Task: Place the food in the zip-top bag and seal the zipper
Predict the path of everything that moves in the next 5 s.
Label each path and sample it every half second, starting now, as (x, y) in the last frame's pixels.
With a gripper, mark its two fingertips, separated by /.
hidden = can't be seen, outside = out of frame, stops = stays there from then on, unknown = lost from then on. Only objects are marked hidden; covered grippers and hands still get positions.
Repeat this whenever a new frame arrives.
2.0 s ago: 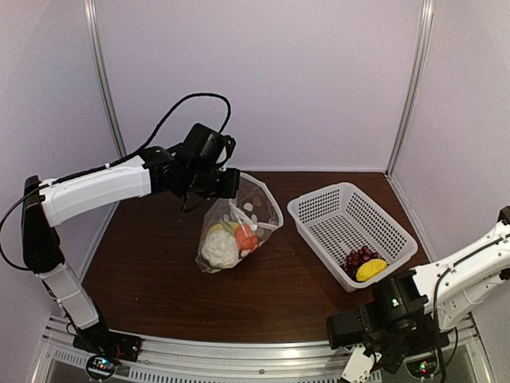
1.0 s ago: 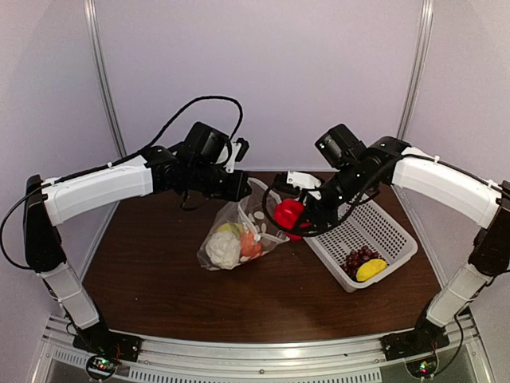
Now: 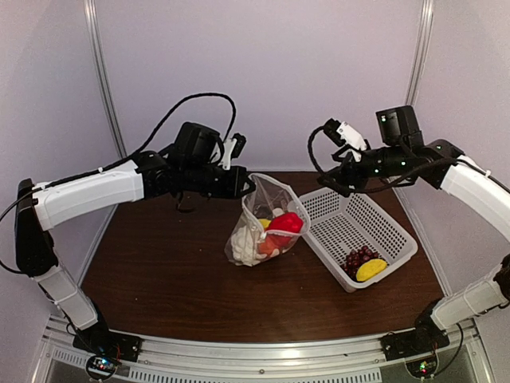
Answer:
clear zip-top bag: (267, 222) (267, 222) (268, 223) (268, 222) (268, 222) (268, 223) (254, 226) (252, 227) (253, 224) (259, 212) (269, 204)
red bell pepper: (285, 227) (285, 228) (287, 230) (287, 229) (288, 230) (289, 231) (279, 228) (271, 241) (269, 238) (276, 218) (282, 211)
bunch of purple grapes: (359, 262) (359, 262) (359, 266) (353, 225) (323, 204) (276, 201) (265, 212) (259, 219) (256, 216) (258, 208) (257, 213)
yellow corn cob: (371, 270) (371, 270) (373, 273) (377, 265) (378, 266) (378, 266) (378, 266) (378, 266) (378, 266) (379, 265) (381, 263)
white perforated basket: (351, 234) (351, 234) (355, 237) (355, 238) (355, 238) (355, 238) (355, 238) (355, 238) (355, 238) (357, 236) (363, 232)
white cauliflower: (246, 245) (246, 245) (246, 246) (246, 245) (247, 245) (247, 245) (236, 241) (228, 242) (229, 242) (246, 240) (271, 233)
orange toy vegetable: (269, 245) (269, 245) (269, 247) (269, 246) (270, 247) (271, 247) (263, 246) (252, 253) (252, 251) (267, 237) (282, 228)
robot's left gripper: (254, 188)/(254, 188) (254, 188)/(255, 188) (254, 190)/(254, 190) (255, 188)/(255, 188) (261, 188)/(261, 188) (262, 188)/(263, 188) (257, 187)/(257, 187) (253, 189)/(253, 189) (248, 186)/(248, 186) (244, 194)/(244, 194) (231, 162)/(232, 162)
robot's right gripper: (318, 181)/(333, 159) (363, 251)/(371, 231) (357, 270)/(362, 257) (354, 211)/(356, 208) (326, 183)/(326, 181) (276, 185)/(277, 183) (260, 200)/(261, 199) (280, 177)/(291, 162) (284, 223)/(292, 212) (293, 176)/(293, 176) (289, 162)/(289, 162)

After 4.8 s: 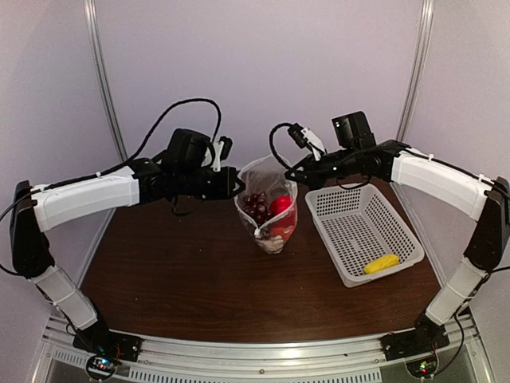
clear zip-top bag: (268, 203) (272, 208) (253, 221) (239, 235) (235, 238) (234, 239) (236, 239) (237, 240) (232, 241) (233, 243) (243, 240)
red bell pepper: (281, 211) (283, 212) (272, 235) (260, 252) (256, 254) (255, 254) (256, 256) (259, 258) (256, 247) (258, 248) (261, 258)
bunch of purple grapes: (257, 210) (259, 219) (249, 225) (241, 233) (238, 235) (237, 236) (238, 237) (240, 239) (236, 237) (233, 239) (242, 237)
yellow corn cob: (381, 263) (381, 263) (381, 263) (381, 263) (380, 263) (375, 252) (329, 226) (275, 234) (258, 227) (261, 230) (294, 257)
white cauliflower: (270, 238) (272, 224) (227, 240) (208, 251) (205, 253) (205, 253) (206, 253) (208, 253) (209, 254) (210, 256) (216, 252)
orange toy vegetable: (280, 230) (288, 225) (251, 247) (234, 259) (230, 262) (230, 262) (231, 263) (233, 264) (235, 258) (238, 259) (240, 263)
yellow lemon-like fruit: hidden (281, 197) (236, 222) (217, 232) (214, 234) (214, 234) (215, 234) (218, 235) (207, 229) (208, 231) hidden
robot's left gripper: (244, 187)/(245, 187) (251, 197)/(251, 197) (247, 176)/(248, 176) (251, 199)/(251, 199) (243, 200)/(243, 200) (241, 201)/(241, 200) (243, 199)/(244, 199) (248, 202)/(249, 202) (255, 205)/(256, 205) (257, 210)/(257, 210) (248, 200)/(249, 199)
robot's right gripper: (287, 175)/(287, 175) (285, 177)/(285, 176) (313, 172)/(321, 166) (379, 247)/(379, 233) (388, 267)/(383, 249) (378, 259)/(376, 252) (336, 227)/(335, 219) (275, 239)/(276, 233) (251, 222)/(256, 220) (253, 221)/(265, 218) (276, 220)/(287, 210)

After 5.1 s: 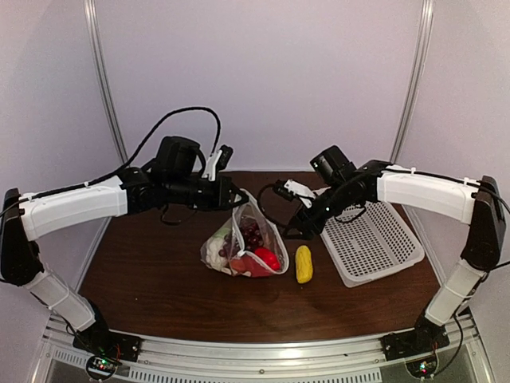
clear zip-top bag: (245, 239) (242, 238) (243, 234) (246, 225) (246, 224) (243, 225) (243, 224) (243, 224) (244, 225) stops
red bell pepper: (262, 261) (260, 257) (254, 253) (243, 247) (245, 247) (241, 248) (240, 247) (241, 247) (242, 248) (242, 250) (238, 252)
bunch of purple grapes: (244, 237) (239, 236) (239, 233) (239, 226) stops
yellow corn cob: (304, 264) (305, 263) (304, 263) (304, 263) (304, 263) (304, 263) (304, 262) (301, 246) (290, 218) (257, 227) (257, 242)
white cauliflower: (218, 251) (215, 251) (222, 254) (236, 260) (233, 259) (221, 254) (221, 254) (221, 254) (221, 254) (220, 254) (216, 252)
orange toy vegetable: (240, 264) (237, 262) (242, 259) (252, 253) (252, 253) (244, 251) (243, 251) (244, 251) (244, 252) (243, 253) hidden
yellow lemon-like fruit: hidden hidden hidden (268, 228) (264, 230) (260, 232) (259, 231) (259, 230) (260, 231) (258, 233) (257, 235)
robot's left gripper: (247, 199)/(247, 199) (234, 198)/(234, 198) (233, 198)/(233, 198) (231, 204)/(232, 204) (227, 194)/(227, 194) (223, 192)/(224, 192) (222, 191)/(222, 191) (221, 190)/(222, 190) (225, 191)/(226, 191) stops
robot's right gripper: (284, 236)/(292, 223) (293, 250)/(295, 230) (277, 242)/(278, 241) (263, 211)/(263, 211) (271, 219)/(274, 214) (315, 262)/(313, 248) (303, 268)/(303, 250) (307, 265)/(307, 253) (289, 219)/(288, 205) (252, 214)/(255, 193) (271, 203)/(283, 185)

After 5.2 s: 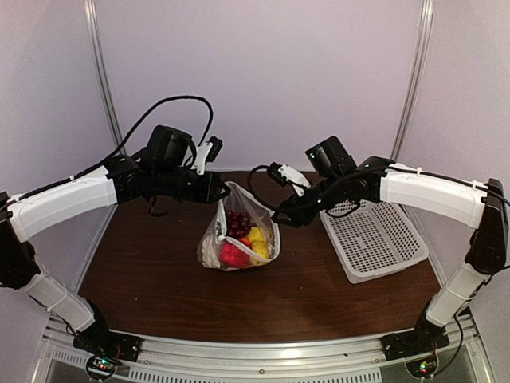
clear zip-top bag: (241, 230) (238, 231) (238, 224) (238, 221) (239, 221) (244, 221) (249, 248) (252, 270) stops
red bell pepper: (235, 253) (233, 254) (229, 248) (229, 245) (231, 246) (234, 238) (257, 254) (276, 267) stops
bunch of purple grapes: (238, 225) (235, 226) (232, 221) (232, 220) (234, 220) (237, 218) (244, 239) (249, 256) stops
yellow corn cob: (259, 250) (255, 249) (252, 244) (252, 242) (254, 241) (259, 238) (267, 268) (273, 294) stops
white cauliflower: (214, 251) (210, 247) (212, 246) (213, 246) (215, 248) (217, 250) (217, 271) (217, 289) stops
orange toy vegetable: hidden hidden hidden hidden hidden (237, 250) (243, 274) (248, 294) stops
yellow lemon-like fruit: (256, 236) (251, 234) (254, 233) (256, 234) (258, 233) (267, 233) (265, 271) (264, 302) stops
robot's left gripper: (229, 192)/(229, 192) (209, 191)/(218, 197) (208, 241)/(216, 251) (196, 234)/(206, 244) (208, 231)/(215, 239) (211, 226)/(212, 226) (239, 233)/(239, 233) (239, 236)/(239, 237) (237, 236)/(237, 236) stops
robot's right gripper: (273, 220)/(282, 211) (273, 221)/(273, 221) (272, 211)/(272, 211) (273, 207)/(273, 207) (273, 207)/(273, 207) (288, 197)/(288, 197) (302, 162)/(305, 158) (253, 225)/(252, 216) (242, 233)/(240, 220) (236, 231)/(234, 219) (234, 229)/(233, 228)

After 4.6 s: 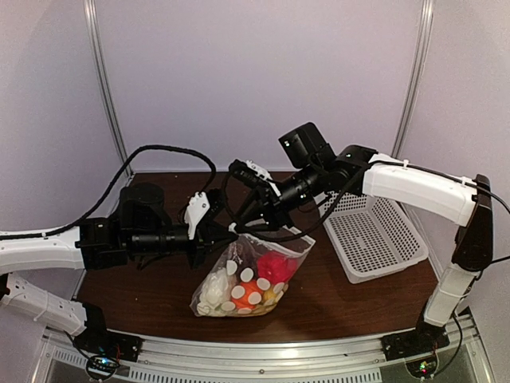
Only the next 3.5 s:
clear zip-top bag: (252, 271) (252, 270) (252, 269) (251, 261) (257, 260) (260, 260) (258, 230) (258, 239)
red bell pepper: (275, 267) (275, 266) (275, 265) (273, 252) (275, 245) (278, 244) (274, 214) (267, 249)
bunch of purple grapes: (249, 257) (249, 256) (248, 256) (243, 251) (246, 250) (248, 250) (247, 222) (252, 234)
yellow corn cob: (272, 294) (271, 294) (271, 292) (273, 279) (282, 271) (286, 268) (285, 235) (281, 238)
white cauliflower: (217, 290) (216, 289) (215, 288) (217, 280) (226, 281) (231, 281) (234, 251) (233, 231)
orange toy vegetable: (247, 294) (246, 294) (245, 292) (245, 282) (254, 278) (258, 277) (257, 249) hidden
yellow lemon-like fruit: (263, 302) (262, 302) (262, 300) (265, 288) (276, 283) (282, 280) (284, 252) (283, 236)
robot's left gripper: (237, 236)/(237, 236) (235, 231)/(238, 236) (235, 233)/(235, 233) (219, 229)/(219, 230) (215, 233)/(215, 234) (214, 234)/(215, 235) (212, 209)/(212, 210) (196, 209)/(208, 222)
robot's right gripper: (235, 231)/(234, 223) (234, 229)/(233, 228) (235, 228)/(235, 227) (256, 225)/(255, 224) (292, 225)/(292, 224) (306, 224)/(306, 223) (303, 199)/(303, 198) (310, 240)/(310, 227)

